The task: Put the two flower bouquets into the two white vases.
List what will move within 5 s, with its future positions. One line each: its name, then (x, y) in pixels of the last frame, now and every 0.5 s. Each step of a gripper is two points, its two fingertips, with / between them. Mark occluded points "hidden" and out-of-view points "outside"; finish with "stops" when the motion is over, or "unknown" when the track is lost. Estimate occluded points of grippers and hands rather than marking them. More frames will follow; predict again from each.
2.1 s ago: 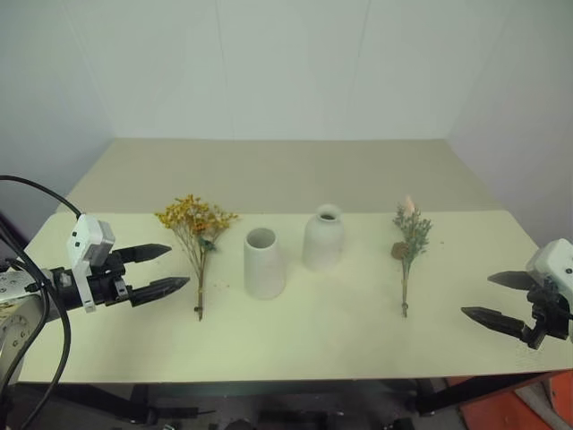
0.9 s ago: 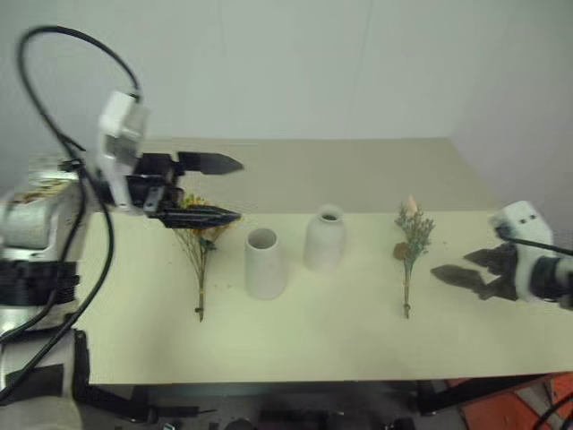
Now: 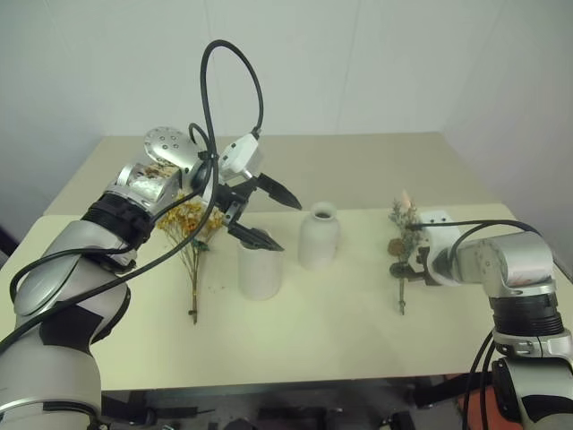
green bouquet with pine cone: (405, 245) (403, 241) (418, 203) (468, 68) (396, 73) (367, 81) (355, 97) (344, 120) (323, 172) (322, 170) (329, 172)
left gripper: (302, 209)/(285, 250) (292, 209)/(275, 251) (275, 206)/(261, 248) (232, 197)/(227, 234) (223, 195)/(221, 233) (225, 199)/(225, 235) (224, 200)/(224, 238) (224, 200)/(225, 238) (226, 202)/(226, 241) (182, 188)/(202, 214) (141, 213)/(168, 218)
right gripper: (400, 266)/(389, 270) (398, 262)/(391, 267) (406, 231)/(402, 235) (422, 127)/(418, 134) (353, 135)/(349, 135) (327, 140)/(321, 141) (321, 161)/(315, 162) (322, 176)/(311, 176) (334, 181)/(298, 191) (357, 206)/(327, 233) (347, 232)/(331, 277)

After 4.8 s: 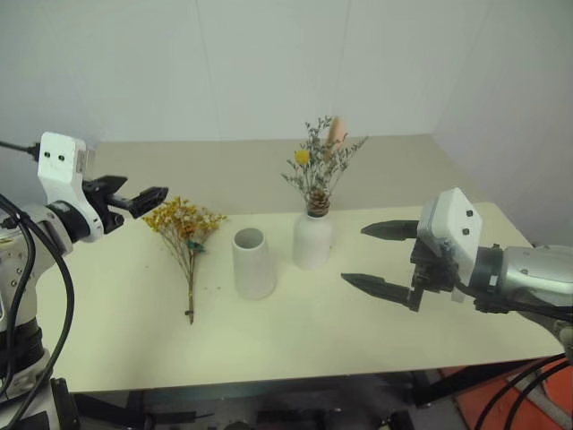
green bouquet with pine cone: (323, 171) (338, 173) (338, 173) (338, 173) (338, 173) (338, 173) (338, 173) (334, 171) stops
yellow flower bouquet: (185, 244) (197, 240) (197, 240) (200, 239) (194, 203) (193, 126) (203, 62) (241, 81) (265, 102) (274, 144) (261, 181)
left gripper: (127, 178)/(168, 189) (161, 266)/(168, 262) (213, 271)/(220, 266) (206, 267)/(209, 265) (193, 238)/(197, 236) (206, 170)/(210, 169) (223, 112)/(229, 114) (252, 145)/(256, 147) (267, 178)/(271, 180) (267, 191)/(265, 204) (244, 198)/(240, 227)
right gripper: (360, 231)/(340, 275) (329, 234)/(318, 279) (326, 236)/(309, 277) (329, 236)/(312, 275) (332, 235)/(313, 273) (333, 228)/(309, 264) (335, 222)/(306, 255) (336, 223)/(306, 255) (334, 226)/(305, 257) stops

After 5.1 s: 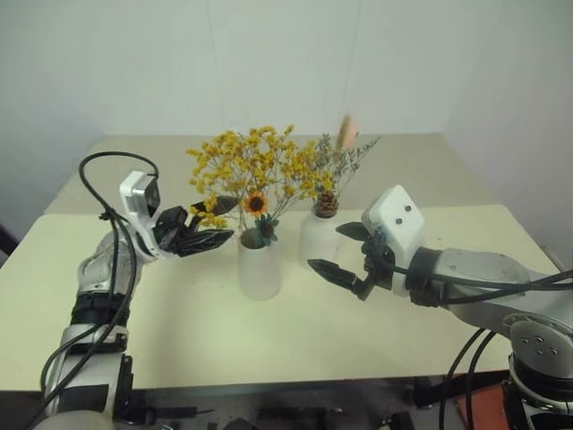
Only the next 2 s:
left gripper: (239, 200)/(235, 232) (162, 196)/(170, 227) (152, 215)/(161, 248) (138, 225)/(150, 257) (133, 228)/(145, 259)
right gripper: (335, 229)/(307, 262) (378, 230)/(348, 260) (449, 250)/(420, 285) (461, 252)/(434, 289) (446, 256)/(423, 293)

